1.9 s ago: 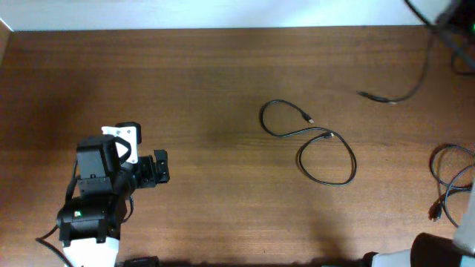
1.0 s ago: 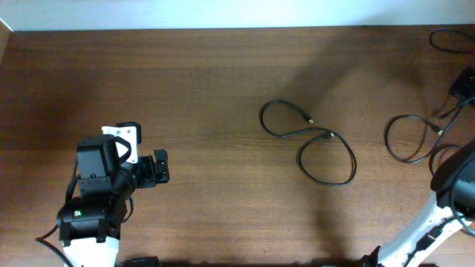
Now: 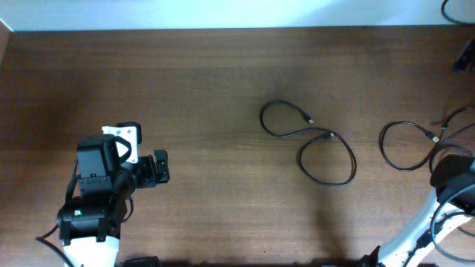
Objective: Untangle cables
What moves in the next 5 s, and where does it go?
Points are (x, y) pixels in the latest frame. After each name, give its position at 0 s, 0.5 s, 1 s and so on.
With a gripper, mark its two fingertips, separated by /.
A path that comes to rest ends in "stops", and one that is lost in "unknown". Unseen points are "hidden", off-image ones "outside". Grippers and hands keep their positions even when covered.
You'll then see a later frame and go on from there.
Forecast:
black cable with two loops: (309, 142) (309, 142) (309, 142) (309, 142) (309, 142) (309, 142) (308, 141) (303, 134) (298, 128) (353, 110) (382, 111)
robot's right gripper: (453, 66)/outside (385, 50)/(421, 57) (311, 111)/(342, 111) (299, 141)/(330, 138) (294, 174)/(325, 165) (287, 168)/(315, 159) (295, 172)/(309, 168) (294, 162)/(294, 162) (288, 134)/(288, 134) (351, 106)/(351, 106) (407, 102)/(418, 108)

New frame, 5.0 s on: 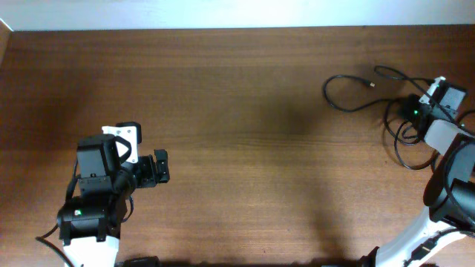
black cable with two loops: (382, 111) (382, 111) (379, 105) (385, 105) (412, 104) (416, 108) stops
robot's right gripper: (407, 102)/(418, 108) (385, 91)/(411, 99) (294, 103)/(320, 92) (291, 106)/(318, 95) (370, 98)/(402, 101) (411, 54)/(450, 60) (375, 105)/(414, 108) (352, 142)/(384, 150) (349, 141)/(379, 150) stops

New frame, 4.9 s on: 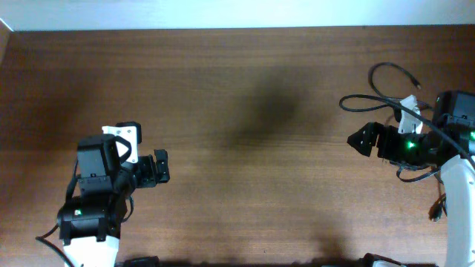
robot's left gripper: (127, 157)/(166, 154) (136, 182)/(173, 179) (143, 193)/(177, 188) (155, 173)/(190, 177) (155, 155)/(191, 163) (152, 148)/(191, 160) (151, 150)/(190, 162) (150, 151)/(190, 164) (153, 157)/(191, 170) stops

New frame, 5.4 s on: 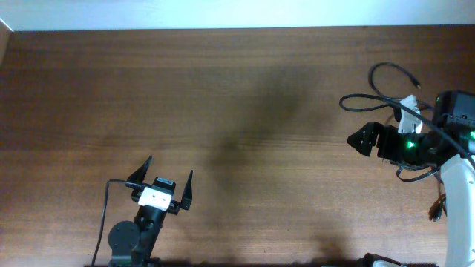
robot's right gripper: (349, 141)/(379, 151) (349, 141)/(378, 151) (358, 130)/(392, 137) (363, 131)/(401, 132) (347, 150)/(385, 142) (333, 164)/(369, 151) (322, 172)/(356, 159) (321, 170)/(358, 157) (337, 163)/(376, 159) stops

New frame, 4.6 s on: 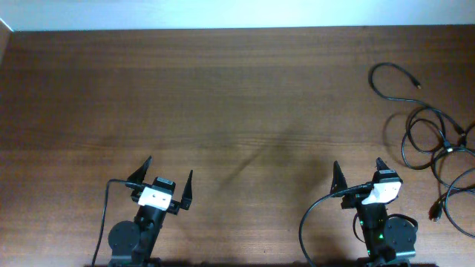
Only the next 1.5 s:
robot's right gripper: (337, 163)/(376, 159) (344, 161)/(383, 160) (354, 159)/(394, 162) (354, 159)/(394, 162)

